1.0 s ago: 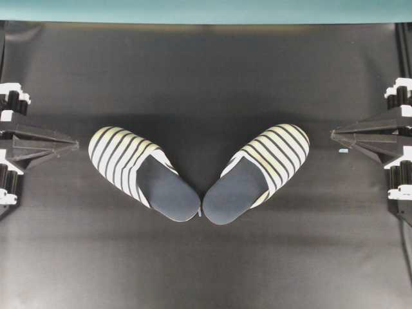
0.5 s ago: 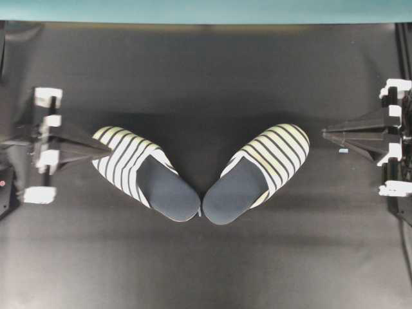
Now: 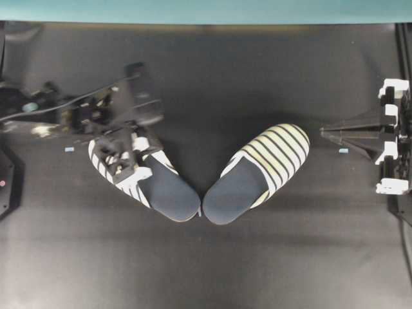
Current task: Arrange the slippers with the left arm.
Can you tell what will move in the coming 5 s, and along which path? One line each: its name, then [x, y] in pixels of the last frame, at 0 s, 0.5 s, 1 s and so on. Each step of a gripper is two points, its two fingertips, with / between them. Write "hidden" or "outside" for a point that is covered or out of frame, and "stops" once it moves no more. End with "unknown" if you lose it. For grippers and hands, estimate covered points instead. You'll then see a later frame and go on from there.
striped slipper: [143, 173] [143, 173] [143, 173] [143, 173] [145, 173] [162, 163] [166, 161] [170, 159] [172, 159] stops
robot's left gripper: [160, 139]/[161, 143] [137, 122]/[157, 152] [132, 133]/[156, 164] [128, 141]/[148, 168] [149, 148]/[151, 152] [175, 131]/[175, 135] [175, 127]/[176, 131] [177, 132]/[178, 136] [181, 132]/[183, 139] [176, 124]/[183, 161] [254, 141]/[234, 180]

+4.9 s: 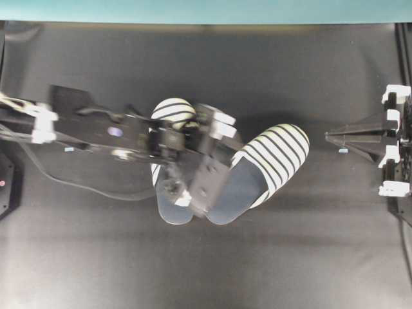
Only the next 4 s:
striped slipper: [257, 174] [257, 174] [258, 174] [258, 173] [241, 154] [231, 148] [230, 159] stops
robot's left gripper: [243, 139]/[225, 179] [278, 144]/[259, 179] [273, 153]/[271, 158] [273, 141]/[273, 145] [240, 117]/[241, 121] [232, 125]/[233, 129] [234, 136]/[234, 140] [230, 129]/[235, 158] [236, 127]/[237, 168]
robot's right gripper: [331, 140]/[331, 135] [332, 140]/[332, 135] [333, 141]/[333, 136] [338, 141]/[337, 136] stops

